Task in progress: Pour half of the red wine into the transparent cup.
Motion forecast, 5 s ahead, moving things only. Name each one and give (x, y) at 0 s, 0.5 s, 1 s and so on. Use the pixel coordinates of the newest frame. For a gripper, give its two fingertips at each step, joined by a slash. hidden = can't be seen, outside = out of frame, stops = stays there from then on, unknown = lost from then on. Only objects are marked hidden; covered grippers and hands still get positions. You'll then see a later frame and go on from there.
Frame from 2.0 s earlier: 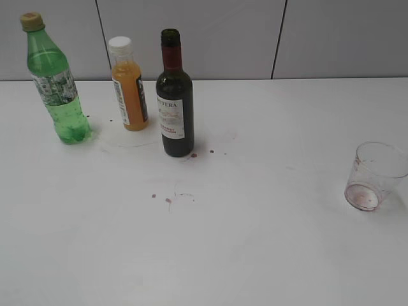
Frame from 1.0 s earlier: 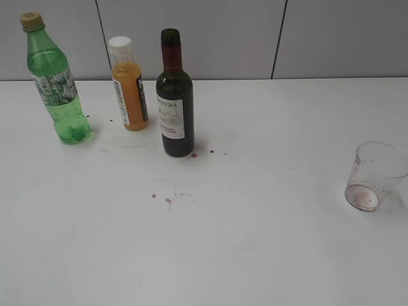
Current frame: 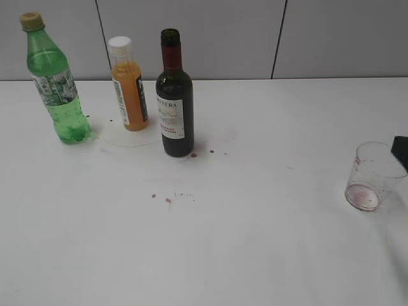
robot's right gripper: (404, 141)/outside (395, 176)/outside (385, 173)/outside (363, 186)/outside (365, 198)/outside (361, 211)/(405, 213) (356, 196)/(399, 198) (348, 205)/(392, 207) (347, 204)/(390, 208) (342, 196)/(384, 199) (338, 190)/(379, 193)

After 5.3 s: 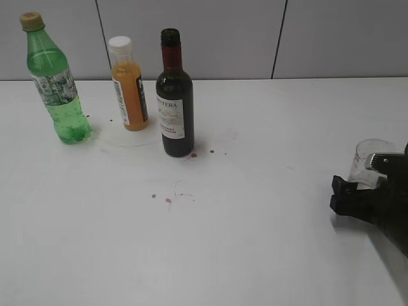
transparent cup: (372, 173) (328, 159) (285, 146) (241, 132) (190, 159) (184, 169) stops
robot's right gripper: (336, 188)/(376, 190) (341, 187)/(372, 189) (300, 179)/(327, 168) (214, 156)/(225, 133) (170, 180)/(175, 155) (168, 198)/(169, 172) (180, 206)/(182, 173) (226, 178)/(234, 147) (309, 100)/(336, 85) (357, 63)/(395, 60) (387, 10)/outside

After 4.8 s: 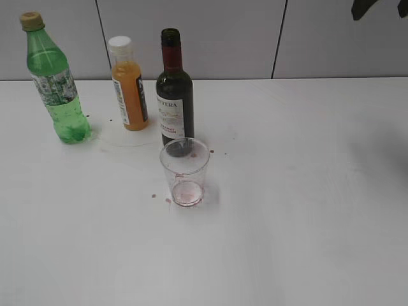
robot's left gripper: outside outside outside outside outside outside outside outside outside outside (57, 59)/(85, 76)
robot's right gripper: (363, 12)/(401, 13) outside outside outside stops

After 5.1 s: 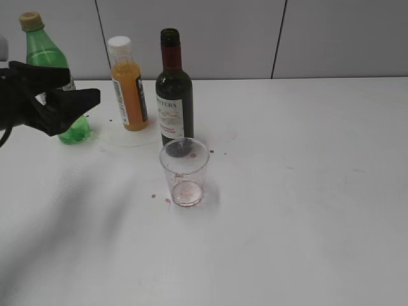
red wine bottle: (175, 98) (175, 98) (175, 98) (175, 98) (175, 97) (175, 94) (172, 82) (164, 57) (123, 71) (88, 90) (76, 102)
robot's left gripper: (70, 62)/(97, 81) (123, 77)/(146, 96) (145, 87)/(165, 105) (170, 84)/(189, 102) (185, 86)/(204, 103) (185, 89)/(202, 101) (186, 88)/(202, 100) (174, 49)/(193, 63) (134, 65)/(157, 77) (72, 80)/(103, 91) (62, 84)/(97, 100)

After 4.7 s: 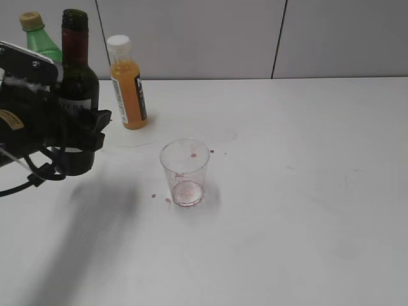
red wine bottle: (76, 98) (76, 105) (83, 108) (85, 117) (89, 121) (90, 122) (91, 121) (91, 118) (90, 115) (90, 112) (89, 111)
robot's left gripper: (67, 87)/(100, 100) (57, 90)/(91, 109) (59, 84)/(90, 110) (56, 96)/(81, 125) (66, 100)/(84, 130) (74, 94)/(87, 125) (74, 89)/(83, 121) (78, 87)/(84, 118) (78, 81)/(83, 113) (76, 76)/(81, 108) (76, 76)/(80, 108)

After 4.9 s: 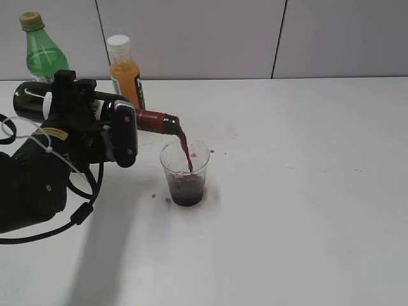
red wine bottle: (89, 111) (89, 111) (89, 112) (96, 115) (111, 111) (111, 93) (116, 76) (133, 81) (152, 91) (162, 97) (162, 98)
robot's left gripper: (76, 76)/(81, 108) (75, 75)/(79, 107) (74, 77)/(80, 109) (80, 86)/(90, 118) (95, 86)/(115, 114) (90, 80)/(124, 92) (112, 69)/(140, 79) (149, 67)/(172, 76) (165, 91)/(186, 100) (163, 88)/(185, 98) (160, 77)/(188, 90)

